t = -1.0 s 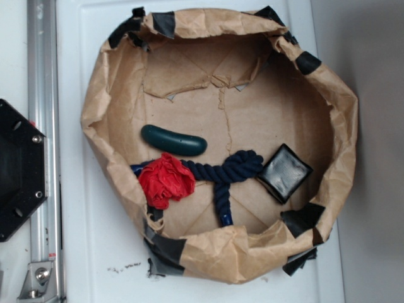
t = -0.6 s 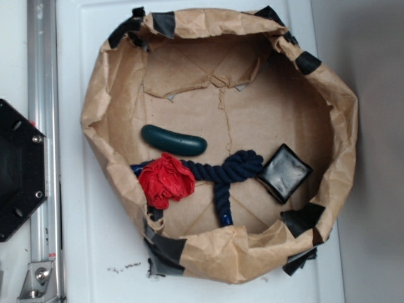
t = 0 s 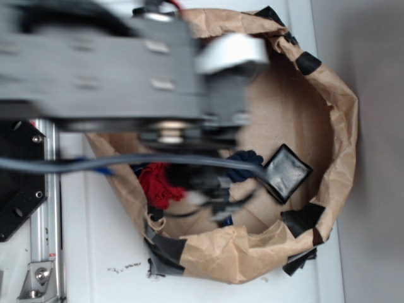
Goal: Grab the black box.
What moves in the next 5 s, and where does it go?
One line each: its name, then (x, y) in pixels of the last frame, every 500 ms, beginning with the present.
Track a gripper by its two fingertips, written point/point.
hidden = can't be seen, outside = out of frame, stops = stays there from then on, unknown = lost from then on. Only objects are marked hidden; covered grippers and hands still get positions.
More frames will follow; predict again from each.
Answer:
black box: (285, 173) (285, 173) (285, 175) (284, 182) (247, 197) (209, 213) (201, 216) (201, 216) (201, 216) hidden hidden
dark blue rope: (208, 177) (208, 177) (208, 177) (205, 177) (189, 178) (172, 180) (169, 180) (169, 180) (169, 180) hidden hidden
red crumpled paper: (166, 181) (166, 181) (166, 181) (164, 177) (153, 162) (142, 146) hidden hidden hidden hidden hidden
robot gripper: (167, 82)/(161, 148) (258, 105)/(251, 164) (268, 123)/(260, 177) (268, 126)/(261, 177) (222, 107)/(212, 159) (175, 89)/(164, 142) (186, 108)/(171, 159) (212, 137)/(193, 184) (228, 157)/(206, 201) (230, 163)/(210, 204) (230, 174)/(218, 199)

